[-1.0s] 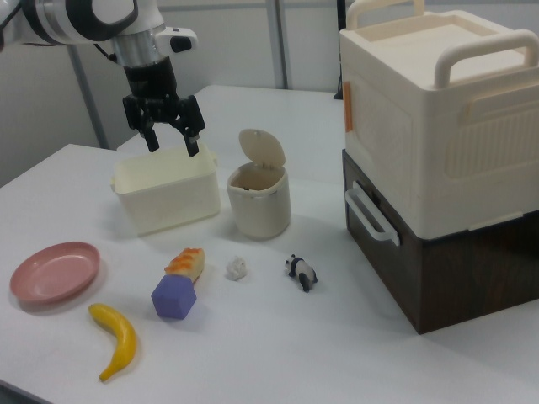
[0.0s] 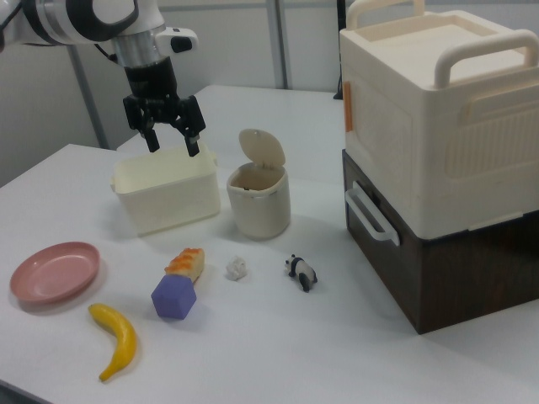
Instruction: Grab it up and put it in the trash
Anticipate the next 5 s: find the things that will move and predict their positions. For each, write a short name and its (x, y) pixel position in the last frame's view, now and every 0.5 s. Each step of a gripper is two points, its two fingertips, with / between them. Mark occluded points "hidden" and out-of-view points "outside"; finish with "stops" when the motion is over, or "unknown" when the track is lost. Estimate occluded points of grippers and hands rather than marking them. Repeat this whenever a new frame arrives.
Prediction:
gripper: (196, 155)/(160, 151) (171, 151)/(134, 149) (161, 158)/(124, 156) (173, 200)/(138, 197) (177, 212)/(142, 209) (203, 217)/(169, 211) (246, 235)/(209, 230) (263, 259)/(226, 253) (266, 274)/(231, 267) (256, 273)/(224, 266) (249, 274)/(239, 272)

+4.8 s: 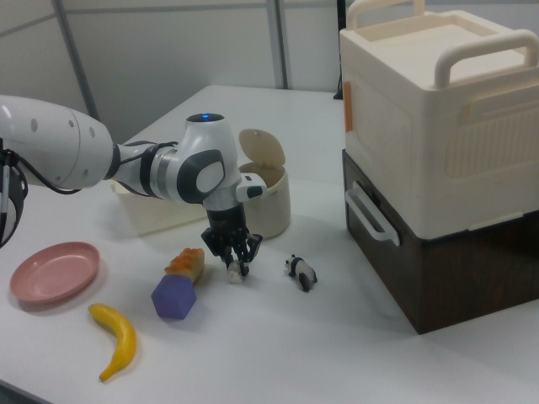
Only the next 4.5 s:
crumpled white paper ball: (235, 271) (245, 232) (250, 199) (253, 170) hidden hidden hidden hidden hidden hidden
gripper: (249, 275)/(236, 272) (257, 248)/(247, 246) (265, 186)/(255, 185) (263, 156)/(251, 156) (270, 158)/(245, 159) (255, 169)/(221, 169) (207, 161)/(173, 158) (188, 156)/(154, 151) (188, 158)/(155, 151) (193, 157)/(159, 151)

